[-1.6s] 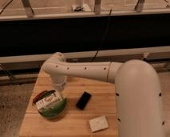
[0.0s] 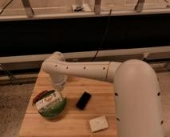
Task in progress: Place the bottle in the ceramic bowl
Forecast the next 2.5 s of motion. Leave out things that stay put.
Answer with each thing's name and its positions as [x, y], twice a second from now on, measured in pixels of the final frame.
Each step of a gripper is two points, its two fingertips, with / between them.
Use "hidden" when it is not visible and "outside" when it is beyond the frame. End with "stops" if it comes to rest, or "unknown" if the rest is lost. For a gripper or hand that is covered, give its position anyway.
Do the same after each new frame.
robot's right gripper: [61, 96]/[60, 95] [61, 96]/[60, 95] [62, 97]/[59, 95] [64, 100]/[54, 94] [68, 100]/[55, 90] [72, 97]/[60, 87]

